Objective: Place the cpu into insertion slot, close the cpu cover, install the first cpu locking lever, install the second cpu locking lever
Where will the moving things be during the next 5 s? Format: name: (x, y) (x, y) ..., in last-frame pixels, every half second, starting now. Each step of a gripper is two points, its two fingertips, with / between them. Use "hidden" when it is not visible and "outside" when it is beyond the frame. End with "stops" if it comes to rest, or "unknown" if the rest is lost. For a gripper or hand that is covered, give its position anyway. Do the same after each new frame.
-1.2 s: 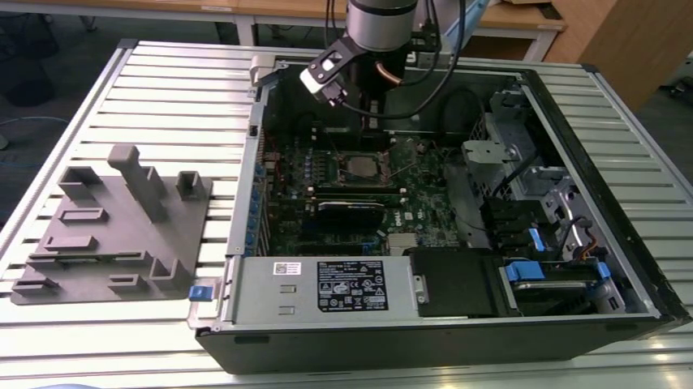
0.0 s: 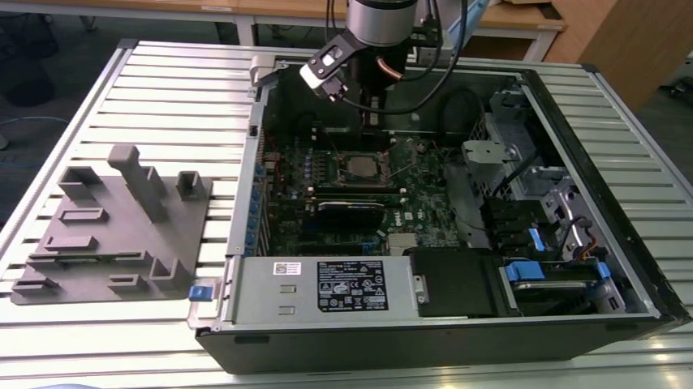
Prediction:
gripper: (367, 146)/(367, 146) (368, 146)/(368, 146) (371, 146)/(371, 146) (375, 147)/(375, 146) (376, 147)/(376, 146) (376, 145)/(376, 145) (377, 144)/(377, 144) (379, 144)/(379, 144) (382, 145)/(382, 144) (387, 145)/(387, 145) (393, 145)/(393, 145)

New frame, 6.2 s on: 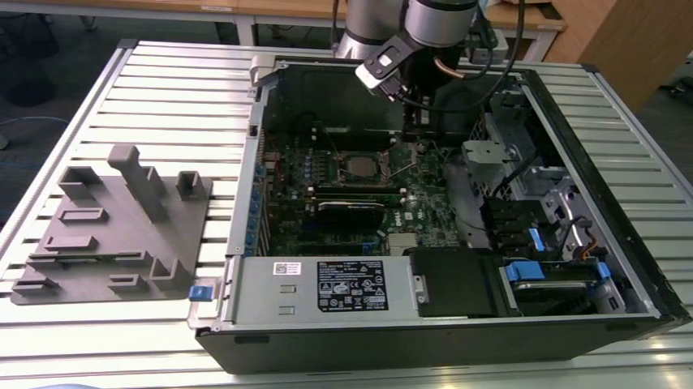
gripper: (408, 146)/(408, 146) (413, 146)/(413, 146) (418, 146)/(418, 146) (423, 146)/(423, 145) (427, 146)/(427, 145) (426, 149)/(426, 148) stops

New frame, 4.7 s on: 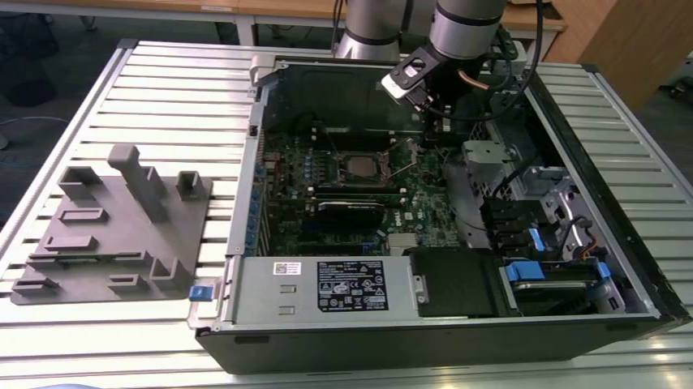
metal cpu socket cover: (402, 158) (402, 158) (402, 158) (402, 158) (401, 158) (397, 156) (393, 155) (388, 154) (381, 157) (372, 162) (363, 168)
metal cpu locking lever: (403, 145) (403, 145) (403, 145) (403, 145) (402, 145) (400, 144) (398, 143) (396, 142) (392, 141) (389, 140) (386, 139)
gripper: (425, 151)/(425, 151) (425, 153)/(425, 153) (424, 156)/(424, 156) (424, 156)/(424, 156) (423, 156)/(423, 156) (420, 156)/(420, 156) (416, 156)/(416, 156) (408, 157)/(408, 156) (399, 157)/(399, 157) (391, 157)/(391, 157) (389, 157)/(389, 157)

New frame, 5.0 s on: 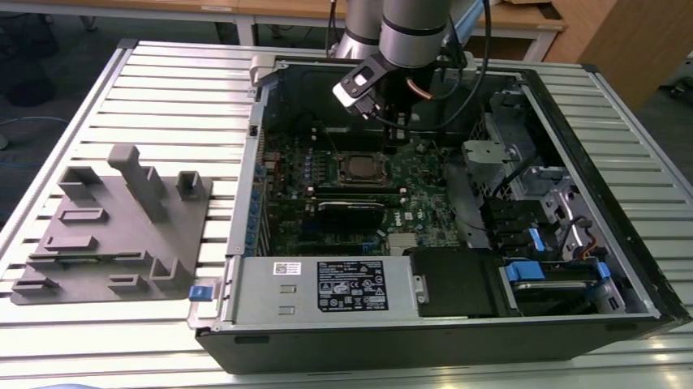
metal cpu locking lever: (386, 139) (386, 139) (386, 139) (386, 139) (384, 139) (381, 139) (376, 141) (372, 143) stops
gripper: (389, 157)/(389, 157) (389, 157)/(389, 157) (388, 157)/(388, 157) (388, 157)/(388, 157) (387, 157)/(387, 157) (384, 158)/(384, 158) (378, 158)/(378, 158) (371, 159)/(371, 158) stops

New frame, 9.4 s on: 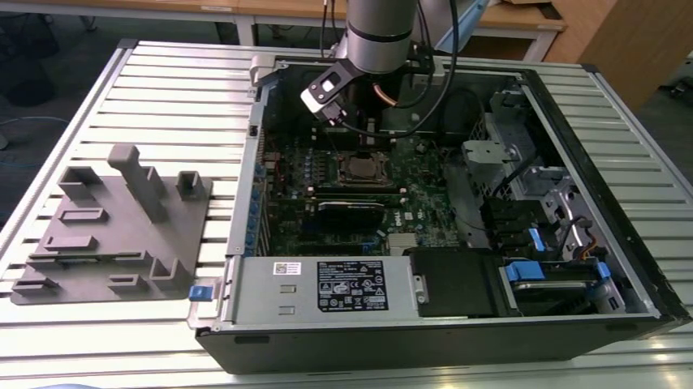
gripper: (364, 162)/(364, 161) (364, 162)/(364, 161) (363, 162)/(363, 162) (363, 163)/(363, 162) (364, 164)/(364, 163) (364, 164)/(364, 163) (361, 164)/(361, 163) (356, 163)/(356, 163) (349, 163)/(349, 163) stops

